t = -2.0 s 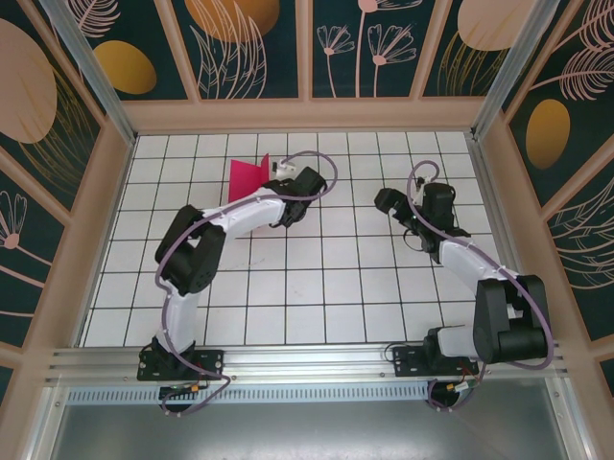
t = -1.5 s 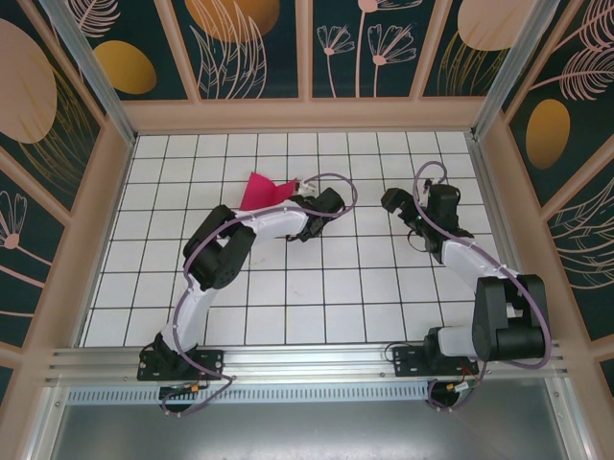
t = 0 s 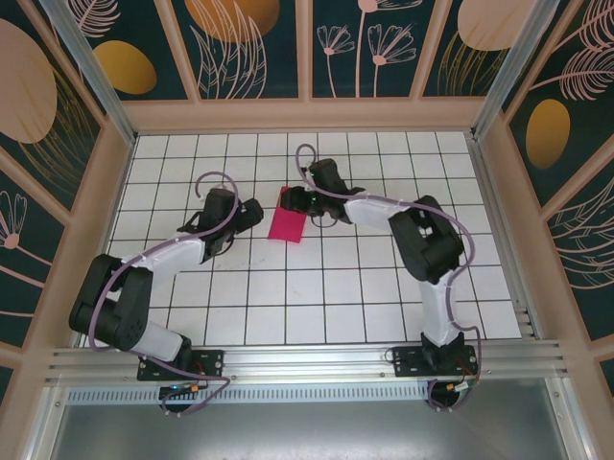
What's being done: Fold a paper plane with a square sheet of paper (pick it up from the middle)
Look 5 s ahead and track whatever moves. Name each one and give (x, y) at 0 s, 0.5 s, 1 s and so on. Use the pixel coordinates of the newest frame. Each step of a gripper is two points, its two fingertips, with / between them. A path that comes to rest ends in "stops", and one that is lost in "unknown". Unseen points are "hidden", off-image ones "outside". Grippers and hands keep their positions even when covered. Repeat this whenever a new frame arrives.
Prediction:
red sheet of paper: (290, 215) (296, 220) (303, 226) (310, 232) (310, 232) (310, 232) (312, 229) (316, 235) (315, 234) (314, 231) (313, 229)
robot's left gripper: (228, 223)/(255, 209) (229, 226)/(255, 211) (259, 219)/(273, 211) (300, 219)/(306, 216) stops
robot's right gripper: (283, 202)/(294, 204) (276, 215)/(288, 216) (307, 226)/(320, 227) (327, 235)/(339, 242) (320, 245)/(331, 252) (313, 252)/(324, 257) (324, 252)/(324, 252) (333, 259)/(333, 259) (331, 255)/(331, 256) (322, 239)/(322, 239) (314, 237)/(314, 238)

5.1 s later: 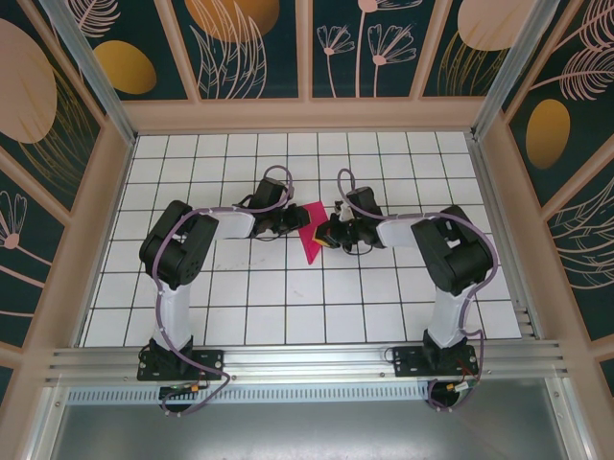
robot's left gripper: (302, 223)/(308, 220) (298, 220)/(303, 217) (293, 219)/(296, 218) (294, 219)/(296, 218) (294, 218)/(296, 218) (294, 218)/(297, 218) (294, 218)/(297, 218) (289, 213)/(294, 211) (290, 215)/(293, 214) (303, 222)/(303, 222) (304, 229)/(305, 229)

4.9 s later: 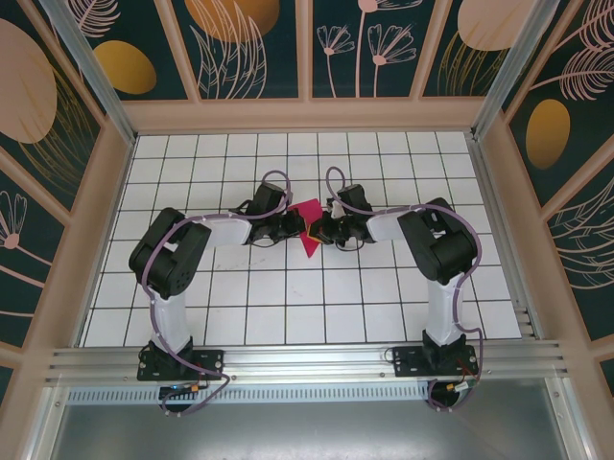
robot's right gripper: (309, 235)/(309, 235) (309, 235)/(309, 235) (310, 237)/(310, 237) (308, 250)/(308, 250) (309, 256)/(310, 256) (308, 256)/(308, 256) (307, 242)/(308, 242) (314, 240)/(314, 240) (313, 242)/(313, 242) (312, 229)/(312, 229) (307, 228)/(307, 228)

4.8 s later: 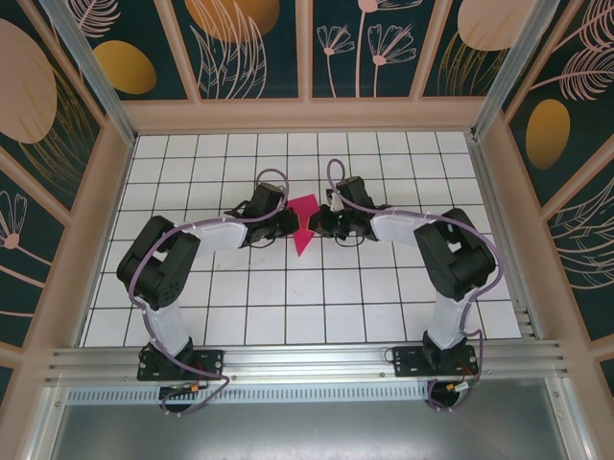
robot's left gripper: (294, 224)/(296, 223) (295, 233)/(296, 232) (303, 236)/(304, 236) (302, 243)/(303, 243) (300, 243)/(301, 242) (298, 243)/(299, 243) stops
robot's right gripper: (309, 227)/(309, 227) (307, 230)/(307, 230) (306, 230)/(307, 230) (311, 226)/(311, 226) (312, 227)/(312, 227) (313, 228)/(313, 228) (305, 233)/(305, 233) (304, 235)/(304, 235) (328, 209)/(328, 209) (307, 224)/(307, 225) (310, 229)/(310, 229)

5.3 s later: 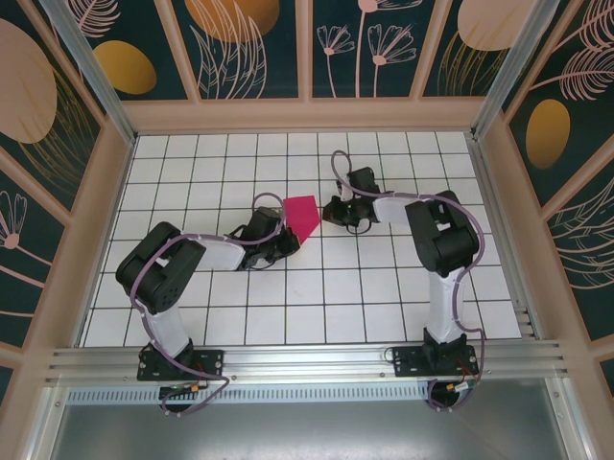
red sheet of paper: (301, 218) (300, 218) (299, 219) (301, 221) (305, 227) stops
robot's left gripper: (296, 245)/(296, 245) (296, 245)/(297, 245) (295, 247)/(296, 247) (292, 255)/(292, 255) (289, 246)/(290, 245) (303, 234)/(304, 234) (296, 238)/(297, 238) stops
robot's right gripper: (324, 217)/(324, 217) (306, 220)/(306, 220) (304, 229)/(304, 229) (304, 230)/(304, 230) (310, 233)/(313, 234) (328, 221)/(337, 226) (323, 226)/(332, 232) (319, 228)/(327, 233) (317, 230)/(326, 235) (316, 230)/(325, 235) (314, 235)/(318, 237)

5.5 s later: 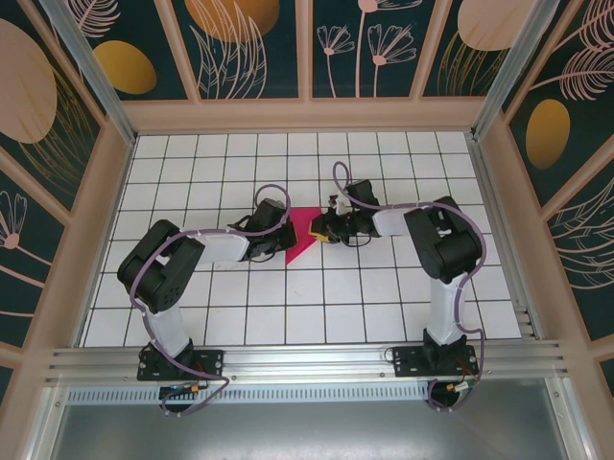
red sheet of paper: (303, 230) (310, 224) (325, 216) (328, 218) (331, 220) (332, 225) (335, 231) stops
robot's left gripper: (292, 238)/(293, 238) (288, 229)/(292, 228) (292, 209)/(307, 213) (301, 216)/(314, 228) (311, 227)/(319, 238) (314, 230)/(316, 233) (320, 233)/(321, 234) stops
robot's right gripper: (309, 231)/(313, 234) (315, 227)/(315, 227) (326, 211)/(326, 212) (328, 220)/(328, 220) (327, 219)/(327, 220) (326, 219)/(327, 221) (337, 212)/(346, 222) (338, 222)/(347, 229) (334, 226)/(343, 233) stops

